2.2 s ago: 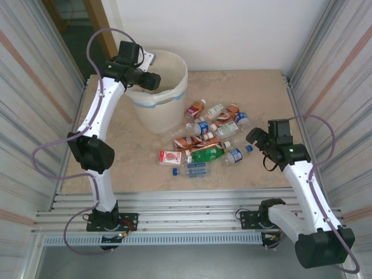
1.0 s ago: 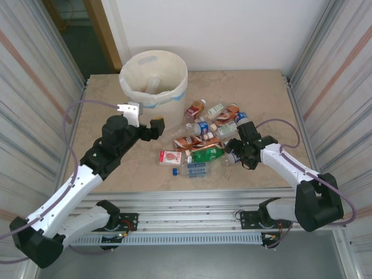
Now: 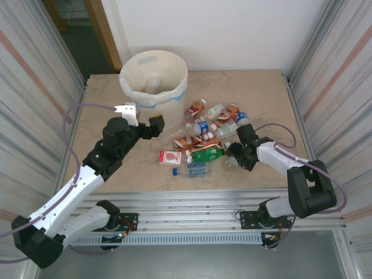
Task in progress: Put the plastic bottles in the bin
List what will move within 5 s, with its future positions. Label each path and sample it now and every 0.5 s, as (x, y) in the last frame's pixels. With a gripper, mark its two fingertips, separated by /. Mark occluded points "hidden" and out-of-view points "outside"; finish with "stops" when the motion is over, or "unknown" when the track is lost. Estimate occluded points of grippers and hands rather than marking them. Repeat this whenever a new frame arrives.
blue-capped Pepsi bottle: (237, 159) (242, 157) (247, 156) (251, 155) (227, 141) (203, 128) (190, 120) (188, 116) (177, 96) (162, 70) (158, 70)
robot's left gripper: (140, 114)/(161, 115) (139, 114)/(160, 115) (139, 114)/(160, 115) (139, 114)/(159, 115) (146, 111)/(165, 114) (175, 109)/(188, 117) (184, 109)/(190, 111) (184, 107)/(189, 109) (167, 80)/(174, 82) (150, 47)/(158, 49) (152, 55)/(160, 57)
robot's right gripper: (229, 154)/(243, 164) (232, 158)/(242, 165) (237, 155)/(247, 161) (243, 148)/(252, 154) (222, 130)/(232, 131) (189, 125)/(198, 120) (183, 128)/(191, 122) (178, 132)/(193, 118) (194, 125)/(214, 113) (231, 116)/(253, 117) (231, 119)/(253, 121)

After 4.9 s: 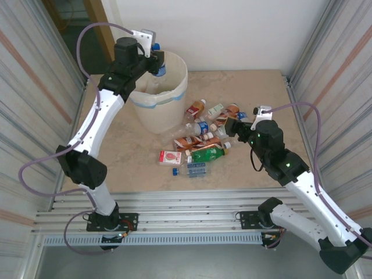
blue-capped Pepsi bottle: (159, 66) (158, 80) hidden hidden hidden hidden hidden hidden hidden hidden hidden
robot's left gripper: (152, 50)/(160, 52) (153, 66)/(161, 68) (153, 75)/(164, 78) (151, 67)/(166, 70) (156, 76)/(173, 85) (174, 129)/(187, 147) (181, 155)/(190, 177) (184, 162)/(191, 184) (188, 163)/(193, 182) (192, 164)/(196, 183) (194, 167)/(197, 183)
robot's right gripper: (232, 118)/(254, 120) (230, 122)/(252, 123) (230, 122)/(252, 124) (231, 121)/(253, 124) (236, 122)/(257, 126) (239, 121)/(260, 128) stops

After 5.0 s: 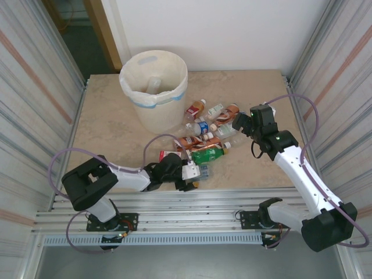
clear water bottle with blue label: (195, 172) (195, 173) (196, 172) (197, 158) (183, 112) (161, 71) (159, 65) (166, 70) hidden hidden hidden
robot's left gripper: (194, 167)/(198, 183) (197, 169)/(199, 181) (197, 169)/(199, 180) (196, 157)/(199, 169) (181, 112)/(190, 122) (150, 66)/(162, 72) (154, 60)/(165, 65) (161, 70)/(171, 75) (156, 68)/(174, 75) (145, 62)/(170, 70) (141, 122)/(164, 120)
robot's right gripper: (240, 120)/(260, 129) (241, 120)/(261, 129) (242, 120)/(262, 130) (243, 121)/(263, 131) (243, 125)/(263, 134) (243, 125)/(263, 135) (243, 125)/(263, 135) (245, 126)/(265, 136) stops

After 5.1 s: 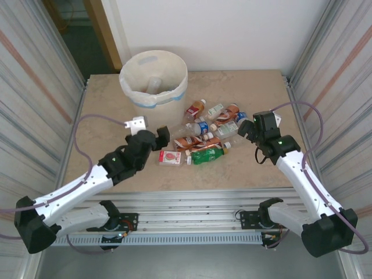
clear bottle with red and white label: (174, 158) (174, 158) (174, 158) (174, 158) (173, 160) (172, 162) (172, 163) (171, 164) (170, 165) (166, 162) (153, 145)
robot's left gripper: (141, 132)/(163, 128) (147, 162)/(163, 150) (156, 164)/(169, 150) (160, 165)/(172, 151) (163, 164)/(174, 151) (159, 167)/(171, 153) (157, 169)/(170, 155) (159, 169)/(172, 156) (162, 169)/(173, 158) (159, 168)/(168, 158) (143, 148)/(155, 140)

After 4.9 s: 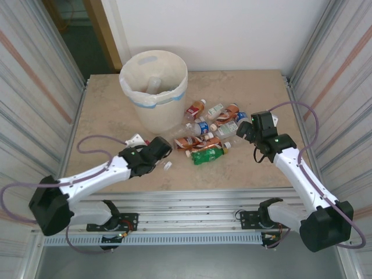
clear bottle with red and white label: (156, 153) (148, 113) (149, 71) (152, 59) (157, 75) (160, 91) (160, 94) stops
green bottle: (208, 155) (208, 155) (208, 155) (208, 155) (208, 155) (208, 155) (208, 155) (208, 155) (208, 155) (210, 160) (210, 168)
robot's left gripper: (147, 156)/(158, 147) (137, 114)/(151, 109) (141, 58)/(157, 59) (145, 52)/(160, 55) (152, 65)/(165, 69) (152, 65)/(171, 71) (159, 62)/(181, 71) (186, 110)/(204, 125) (200, 142)/(211, 155) (201, 153)/(210, 162) (201, 153)/(211, 164)
robot's right gripper: (244, 129)/(264, 138) (244, 130)/(264, 139) (245, 132)/(264, 141) (244, 134)/(264, 143) (244, 135)/(264, 144) (244, 135)/(264, 144) (246, 135)/(266, 145) (248, 135)/(268, 144) (250, 137)/(270, 147) stops

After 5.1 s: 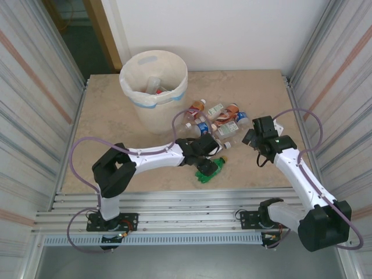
green bottle: (210, 170) (210, 170) (211, 170) (211, 168) (213, 151) (191, 116) (170, 82) (157, 65) (157, 74) (154, 84) (150, 90)
robot's left gripper: (201, 156)/(212, 168) (202, 163)/(215, 176) (201, 168)/(212, 179) (201, 169)/(210, 178) (201, 153)/(211, 162) (181, 106)/(193, 113) (152, 63)/(166, 66) (146, 72)/(159, 75) (147, 81)/(159, 84) (143, 80)/(163, 85) (142, 72)/(165, 78)
robot's right gripper: (251, 139)/(270, 149) (250, 140)/(270, 151) (250, 140)/(269, 151) (249, 141)/(268, 151) (252, 136)/(271, 147) (255, 131)/(275, 142) (255, 131)/(275, 142) (255, 131)/(275, 142) (254, 134)/(273, 145) (248, 143)/(266, 155) (241, 141)/(257, 154)

